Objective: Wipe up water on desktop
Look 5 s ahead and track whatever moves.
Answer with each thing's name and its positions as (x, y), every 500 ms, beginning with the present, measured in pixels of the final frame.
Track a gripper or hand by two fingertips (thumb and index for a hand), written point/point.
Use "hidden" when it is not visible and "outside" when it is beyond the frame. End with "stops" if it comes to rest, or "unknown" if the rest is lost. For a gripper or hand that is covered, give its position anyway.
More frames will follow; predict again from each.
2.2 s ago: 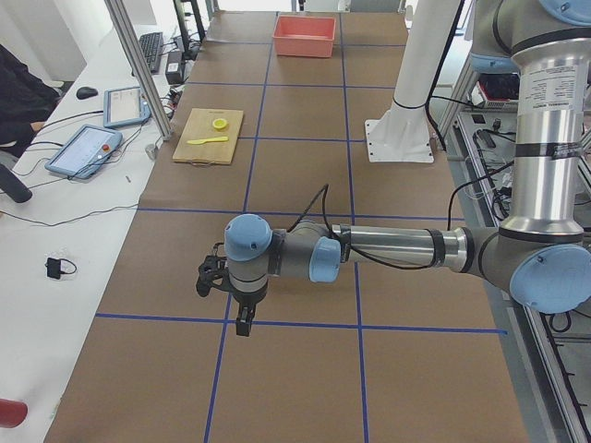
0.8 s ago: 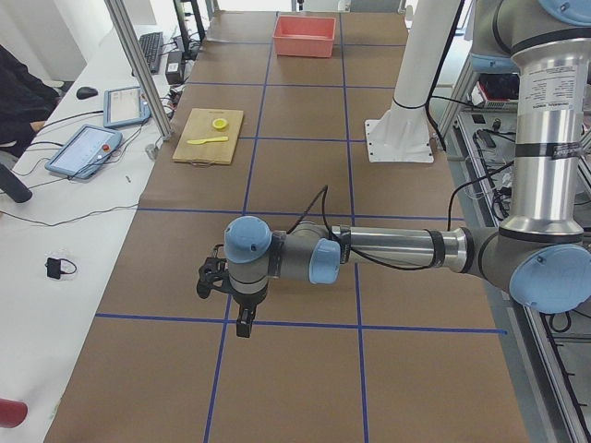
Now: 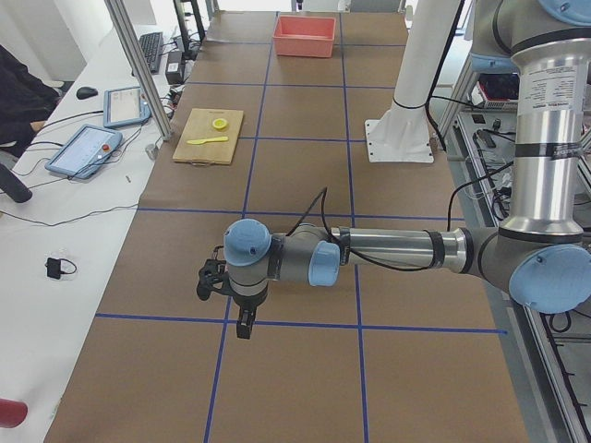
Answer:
robot's left gripper: (247, 331)/(255, 297) (245, 332)/(253, 298) (232, 323)/(241, 290) (233, 301)/(240, 267) (242, 272)/(241, 242) (254, 256)/(252, 228) (261, 253)/(259, 228) (262, 248)/(262, 234) (263, 246)/(262, 238) (262, 240)/(262, 240) (256, 238)/(256, 238)

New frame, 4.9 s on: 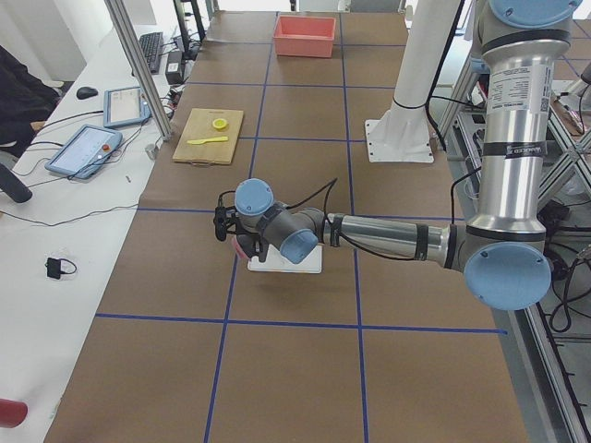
grey and pink cloth: (247, 246) (244, 217) (242, 189) (240, 160) (255, 138) (270, 117) (279, 104) (281, 100) (282, 100) (283, 101) hidden
robot's left gripper: (258, 239)/(258, 238) (248, 226)/(248, 225) (233, 188)/(233, 187) (243, 146)/(243, 146) (261, 112)/(260, 111) (276, 96)/(276, 96) (283, 87)/(283, 87) (283, 84)/(283, 84) (282, 86)/(282, 86) (282, 88)/(281, 87) (283, 93)/(278, 83)
robot's right gripper: (294, 12)/(295, 6) (289, 11)/(289, 5) (277, 15)/(274, 11) (274, 24)/(266, 20) (276, 47)/(265, 43) (287, 76)/(274, 69) (296, 89)/(281, 82) (301, 94)/(285, 88) (298, 96)/(289, 92) (294, 96)/(294, 96) (294, 95)/(294, 95)

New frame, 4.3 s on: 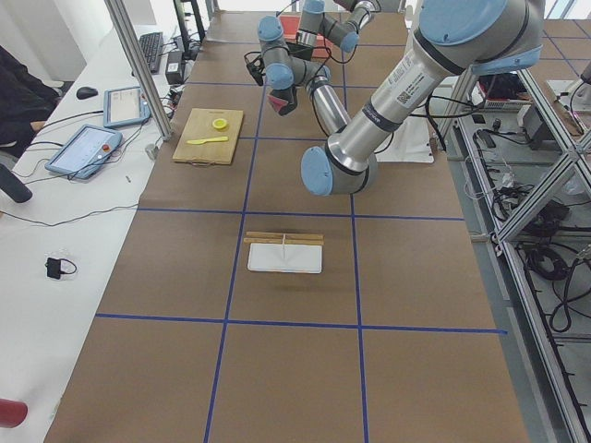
grey and pink cloth: (283, 101) hidden hidden hidden hidden hidden hidden (330, 113) hidden hidden hidden
robot's left gripper: (282, 87)/(282, 87) (282, 89)/(281, 87) (282, 96)/(273, 78) (275, 109)/(268, 88) (261, 124)/(254, 102) (259, 141)/(254, 119) (256, 151)/(251, 129) (253, 154)/(248, 132) (250, 156)/(245, 134) stops
robot's right gripper: (295, 96)/(292, 95) (294, 96)/(294, 96) (294, 92)/(294, 92) (286, 75)/(286, 75) (286, 61)/(286, 61) (299, 75)/(298, 75) (313, 92)/(312, 92) (330, 107)/(330, 106) (318, 109)/(318, 109) (298, 96)/(298, 95) (292, 83)/(291, 83)

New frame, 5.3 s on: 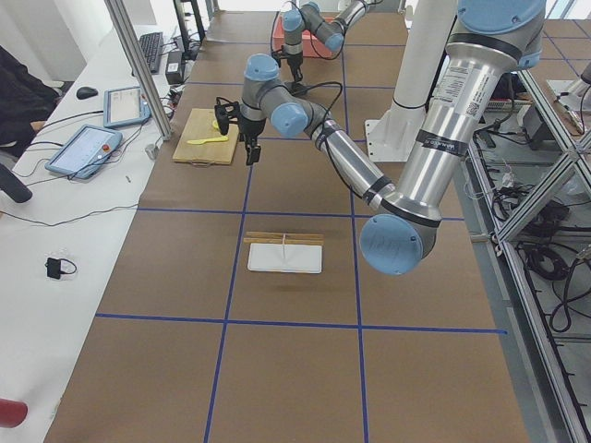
grey and pink cloth: (296, 90) (310, 100) (305, 100) (298, 99) (292, 98) (271, 72) (248, 43) (263, 31) (279, 20) (288, 18) (288, 26)
robot's left gripper: (249, 164)/(243, 143) (247, 182)/(240, 161) (243, 218)/(244, 195) (240, 229)/(243, 206) (240, 230)/(243, 207) (241, 233)/(243, 210) (241, 234)/(243, 210) stops
robot's right gripper: (299, 87)/(299, 87) (318, 98)/(318, 98) (333, 106)/(333, 105) (316, 111)/(316, 111) (290, 102)/(290, 101) (268, 76)/(268, 76) (253, 33)/(253, 33) (265, 8)/(265, 8) (287, 3)/(287, 3) (295, 5)/(295, 5) (300, 9)/(300, 4)

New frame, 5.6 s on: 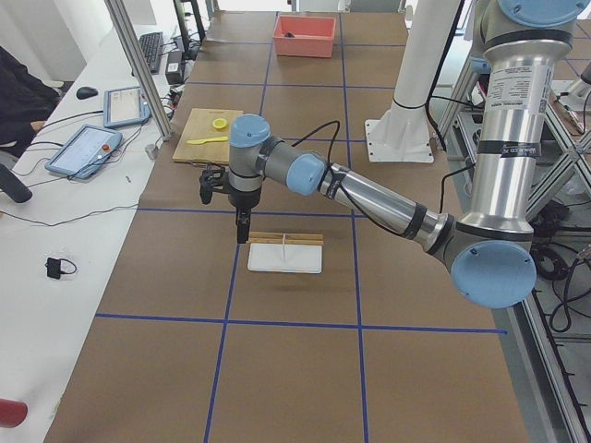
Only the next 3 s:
human hand on the right: outside outside outside outside (56, 104)/(61, 100) (60, 100)/(68, 92) (64, 95)/(72, 86)
robot's left gripper: (241, 243)/(242, 217) (243, 282)/(245, 254) (249, 309)/(249, 277) (252, 318)/(253, 286) (256, 326)/(257, 293) (262, 330)/(263, 296) (263, 330)/(263, 297)

